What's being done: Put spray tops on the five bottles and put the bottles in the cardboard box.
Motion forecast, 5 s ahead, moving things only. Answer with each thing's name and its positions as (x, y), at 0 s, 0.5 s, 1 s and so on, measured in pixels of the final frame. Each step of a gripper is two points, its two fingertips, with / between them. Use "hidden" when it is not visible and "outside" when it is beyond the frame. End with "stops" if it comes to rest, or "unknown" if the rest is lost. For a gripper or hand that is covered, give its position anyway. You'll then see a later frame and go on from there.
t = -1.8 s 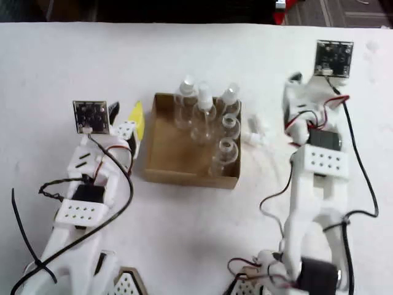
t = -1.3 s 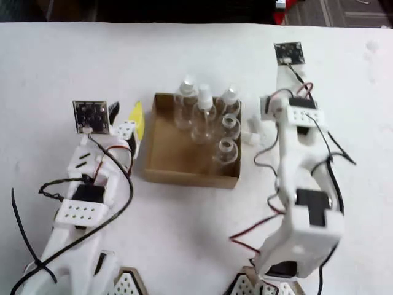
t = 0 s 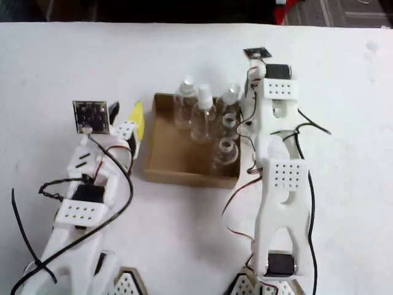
right gripper: (254, 124)/(268, 122) (263, 115)/(275, 114) (272, 105)/(282, 105) (285, 87)/(296, 88) (290, 74)/(304, 74) (272, 68)/(288, 67) (253, 54)/(269, 52) (237, 43)/(254, 40) (233, 43)/(250, 40) (236, 46)/(252, 43) (238, 42)/(254, 40)

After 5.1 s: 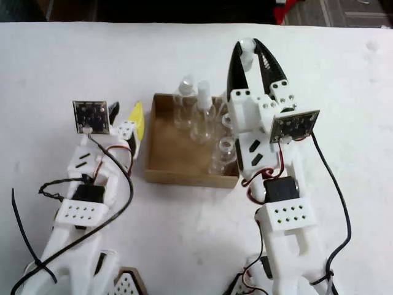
white spray top: (247, 56) (243, 56) (242, 75) (240, 92) (239, 101) (239, 106) hidden hidden (232, 100) hidden hidden
right gripper: (238, 41)/(254, 39) (234, 42)/(249, 41) (234, 62)/(248, 61) (233, 80)/(246, 78) (232, 89)/(245, 89) (232, 95)/(246, 93) (236, 93)/(253, 91) (233, 91)/(249, 90) (225, 90)/(236, 90) (224, 94)/(232, 94) (223, 92)/(230, 93)

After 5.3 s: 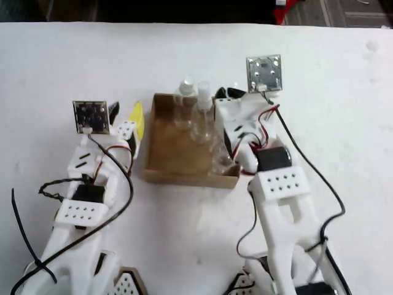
right gripper: (222, 87)/(228, 88) (221, 90)/(227, 91) (221, 94)/(227, 94) (221, 97)/(228, 97) (221, 98)/(235, 97) (220, 99)/(241, 97) (259, 91)/(281, 92) (274, 117)/(295, 116) (265, 139)/(283, 135) (266, 141)/(285, 137) (273, 140)/(292, 137)

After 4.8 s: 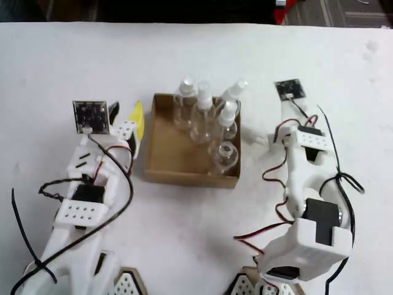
white spray top: (255, 136) (255, 136) (262, 131) (273, 123) (271, 117) (264, 112) (265, 111) hidden hidden (285, 67) (233, 76)
right gripper: (274, 140)/(293, 138) (263, 136)/(281, 132) (264, 134)/(282, 129) (278, 134)/(295, 130) (275, 125)/(292, 122) (267, 114)/(284, 111) (271, 107)/(286, 106) (284, 93)/(295, 92) (300, 72)/(314, 72) (274, 66)/(293, 63) (220, 71)/(239, 63)

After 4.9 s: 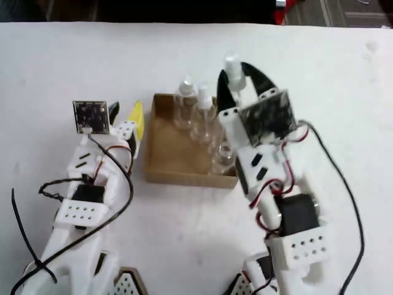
white spray top: (235, 75) (223, 82) (217, 94) (224, 113) (236, 126) (235, 135) (233, 137) (231, 137) (229, 139) stops
right gripper: (222, 69)/(241, 62) (211, 77)/(229, 69) (206, 91)/(223, 83) (213, 108)/(229, 102) (227, 119)/(244, 115) (228, 127)/(246, 121) (226, 127)/(245, 121) (222, 124)/(240, 122) (220, 126)/(236, 126) (219, 128)/(235, 126) (220, 130)/(236, 126)

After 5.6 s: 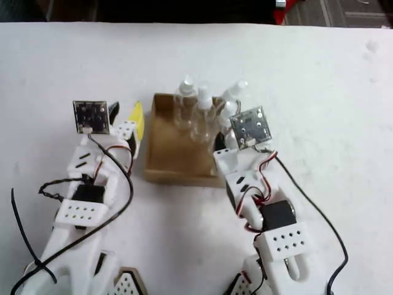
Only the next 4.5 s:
left gripper: (118, 101)/(139, 101) (118, 101)/(139, 101) (118, 101)/(139, 101) (114, 101)/(135, 101) (103, 96)/(126, 95) (99, 115)/(123, 114) (104, 153)/(127, 152) (108, 179)/(130, 181) (111, 190)/(132, 194) (112, 197)/(133, 202)
right gripper: (220, 132)/(238, 127) (223, 120)/(243, 114) (248, 125)/(257, 122) (269, 194)/(276, 192) (253, 181)/(259, 179) (240, 174)/(246, 173) (231, 184)/(238, 182) (227, 193)/(234, 191) (229, 202)/(235, 200) (230, 206)/(236, 205)

